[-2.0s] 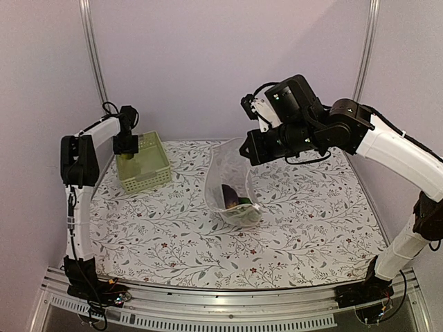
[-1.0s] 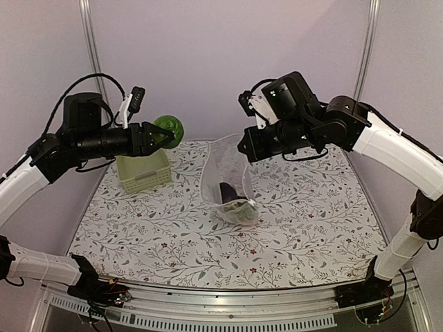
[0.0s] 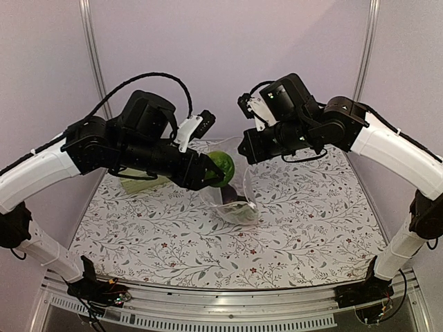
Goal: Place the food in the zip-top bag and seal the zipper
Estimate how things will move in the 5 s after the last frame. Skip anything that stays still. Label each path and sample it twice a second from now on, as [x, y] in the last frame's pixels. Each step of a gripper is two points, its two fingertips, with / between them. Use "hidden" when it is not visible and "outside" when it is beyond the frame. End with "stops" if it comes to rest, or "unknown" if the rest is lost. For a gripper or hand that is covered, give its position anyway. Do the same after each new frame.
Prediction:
clear zip-top bag: [229, 182] [231, 184] [232, 188] [229, 194] [226, 209] [223, 222] [222, 222] [224, 217] [221, 211] [216, 209] [212, 209]
yellow-green round fruit: [217, 169] [222, 191] [248, 202] [239, 207] [235, 219] [230, 229] [228, 231] [226, 234] [221, 235] [217, 234] [212, 234]
purple eggplant: [230, 197] [232, 196] [231, 197] [221, 209] [208, 223] [197, 237] [200, 243] [204, 249] [202, 252] [197, 251] [192, 250]
orange carrot with green leaves: [246, 212] [252, 213] [255, 213] [248, 221] [248, 232] [247, 241] [249, 241] [250, 235] [247, 224] [243, 217] [240, 216]
dark green cucumber: [240, 207] [239, 211] [239, 215] [234, 223] [232, 237] [230, 250] [232, 251] [235, 251] [235, 249] [232, 246] [228, 245]
robot's left gripper: [209, 170]/[222, 177] [201, 170]/[226, 180] [189, 147]/[213, 154] [176, 148]/[189, 163] [199, 175]/[201, 193] [206, 185]/[206, 199] [213, 194]/[213, 196] [214, 188]/[214, 188] [190, 175]/[190, 175] [177, 170]/[177, 170] [175, 168]/[175, 168]
robot's right gripper: [240, 150]/[240, 150] [240, 151]/[240, 151] [241, 152]/[241, 152] [237, 154]/[237, 154] [230, 169]/[230, 169] [226, 178]/[226, 178] [226, 178]/[226, 178] [226, 179]/[231, 176] [253, 159]/[269, 155] [263, 179]/[274, 174] [269, 175]/[278, 174]

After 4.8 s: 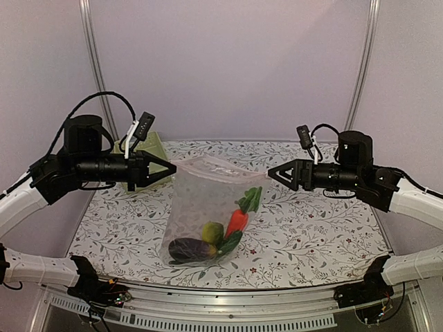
clear zip-top bag: [212, 209] [212, 209] [211, 208] [212, 204] [219, 199] [220, 199] [219, 203] [217, 207] stops
yellow-green round fruit: [213, 234] [212, 234] [212, 233] [221, 225] [230, 219] [236, 220] [237, 222] stops
purple eggplant: [192, 250] [192, 250] [193, 250] [200, 241] [208, 231] [214, 231] stops
orange carrot with green leaves: [240, 216] [240, 215] [240, 214] [243, 209] [249, 207] [252, 210] [250, 214] [247, 218] stops
dark green cucumber: [228, 245] [228, 245] [229, 244] [232, 237] [237, 231] [240, 232] [240, 235] [238, 238] stops
robot's left gripper: [175, 169]/[175, 169] [175, 170]/[175, 170] [174, 169]/[174, 169] [168, 166]/[168, 166] [146, 172]/[155, 176] [173, 115]/[184, 128] [227, 147]/[233, 164] [240, 163]/[246, 177] [245, 171]/[249, 181] [249, 177]/[251, 182] [251, 180]/[251, 181]
robot's right gripper: [270, 173]/[280, 172] [267, 182]/[271, 182] [260, 185]/[262, 185] [264, 178]/[264, 178] [269, 178]/[269, 178] [265, 178]/[265, 178] [255, 183]/[255, 183] [250, 190]/[250, 190] stops

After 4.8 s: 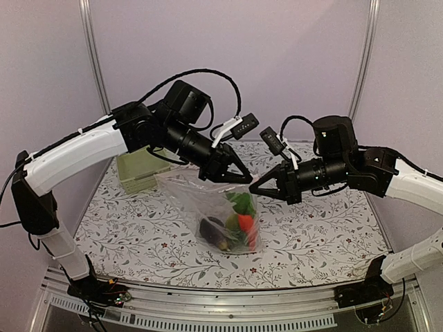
clear zip-top bag: [217, 208] [216, 208] [216, 208] [216, 208] [217, 207] [222, 206] [225, 205] [235, 203] [241, 201] [248, 197] [256, 194]
yellow-green round fruit: [235, 224] [235, 223] [235, 223] [235, 223] [235, 223] [237, 223] [238, 222] [245, 221] [247, 220] [253, 216] [259, 214]
purple eggplant: [215, 233] [214, 234] [214, 233] [215, 233] [215, 233] [219, 235] [220, 236] [228, 239] [230, 237] [236, 233] [242, 231]
orange carrot with green leaves: [246, 220] [246, 220] [246, 218] [246, 217] [247, 214] [251, 211] [252, 207] [258, 202] [261, 199] [269, 195] [275, 193]
dark green cucumber: [237, 238] [237, 237] [237, 237] [237, 236] [239, 236] [244, 234] [247, 232] [260, 228] [263, 224] [271, 219] [277, 216]
robot's left gripper: [251, 179]/[251, 181] [251, 180]/[251, 180] [250, 179]/[251, 179] [246, 177]/[246, 178] [243, 176]/[243, 176] [240, 173]/[241, 174] [237, 172]/[238, 173] [232, 171]/[232, 172] [227, 171]/[227, 172] [223, 169]/[223, 170] [215, 170]/[216, 170]
robot's right gripper: [251, 190]/[251, 190] [252, 189]/[252, 189] [253, 187]/[253, 187] [253, 184]/[253, 184] [257, 180]/[257, 180] [263, 176]/[263, 176] [268, 171]/[268, 171] [278, 163]/[278, 163] [285, 160]/[285, 160] [294, 157]/[294, 157] [303, 155]/[303, 155]

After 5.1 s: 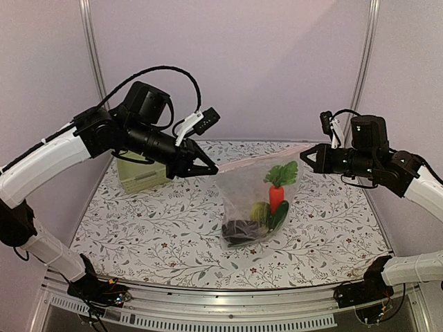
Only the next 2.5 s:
clear zip-top bag: [258, 194] [260, 192] [255, 188] [247, 190] stops
yellow-green round fruit: [260, 214] [264, 211] [262, 205] [254, 197] stops
purple eggplant: [244, 230] [248, 227] [247, 217] [243, 207] stops
orange carrot with green leaves: [277, 193] [279, 190] [274, 187] [268, 188] stops
dark green cucumber: [278, 216] [281, 214] [276, 204] [267, 196] stops
robot's left gripper: [215, 170]/[215, 171] [213, 171]/[213, 172] [204, 157]/[220, 167] [171, 148]/[190, 151] [99, 169]/[120, 159] [81, 184]/[103, 175]
robot's right gripper: [303, 155]/[303, 155] [304, 153]/[304, 153] [294, 153]/[312, 156] [300, 152]/[322, 156] [340, 155]/[362, 165] [352, 166]/[374, 174]

